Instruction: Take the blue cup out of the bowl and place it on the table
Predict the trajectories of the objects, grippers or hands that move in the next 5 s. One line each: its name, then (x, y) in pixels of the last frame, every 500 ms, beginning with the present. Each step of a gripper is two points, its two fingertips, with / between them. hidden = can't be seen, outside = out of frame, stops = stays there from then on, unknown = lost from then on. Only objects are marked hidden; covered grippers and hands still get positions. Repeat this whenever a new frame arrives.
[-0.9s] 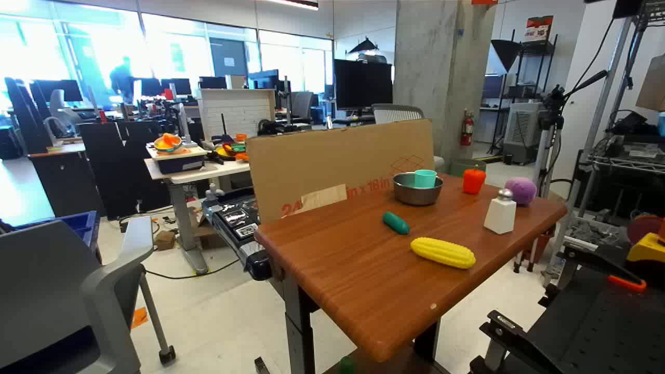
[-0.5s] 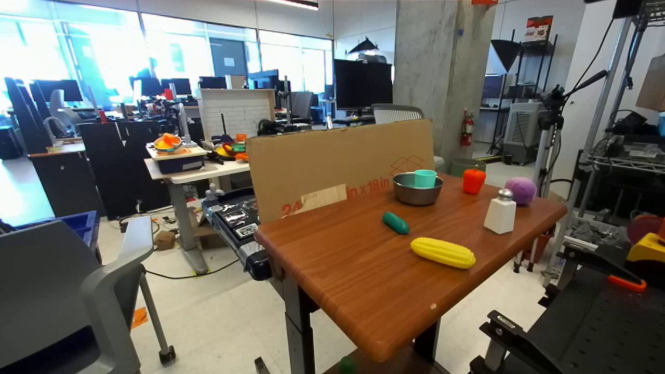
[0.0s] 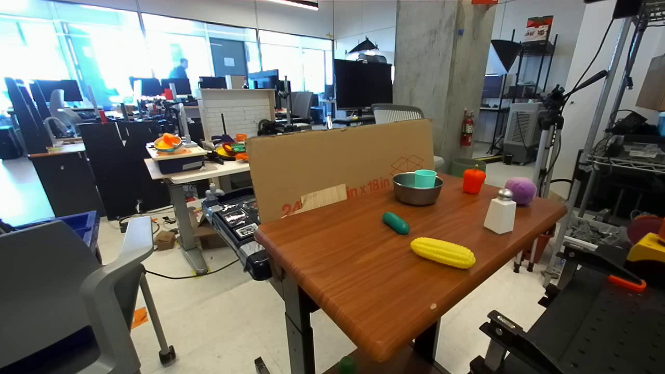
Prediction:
teal plastic cup: (424, 185) (424, 185) (424, 185) (424, 185) (424, 185) (424, 185) (424, 185) (424, 185) (422, 186) (404, 161) (385, 136)
gripper: (628, 14)/outside (628, 16)/(603, 2) (578, 74)/(542, 76) (513, 118)/(479, 124) (466, 139)/(434, 143) (447, 159)/(416, 162) (431, 170)/(401, 171) (421, 177)/(392, 178) (418, 181)/(405, 181) (412, 174)/(411, 174) (388, 135)/(387, 135)

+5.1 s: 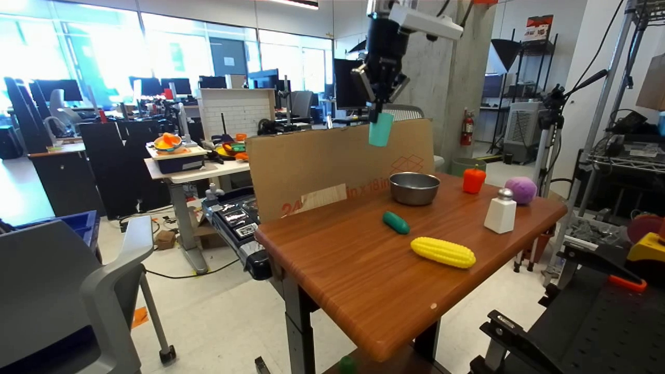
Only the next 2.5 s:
teal plastic cup: (380, 129) (325, 139) (318, 201) (333, 227) (338, 235) (339, 236)
gripper: (374, 121)/(373, 121) (316, 130)/(314, 130) (309, 192)/(307, 193) (321, 221)/(319, 221) (335, 226)/(325, 230) (330, 142)/(292, 146)

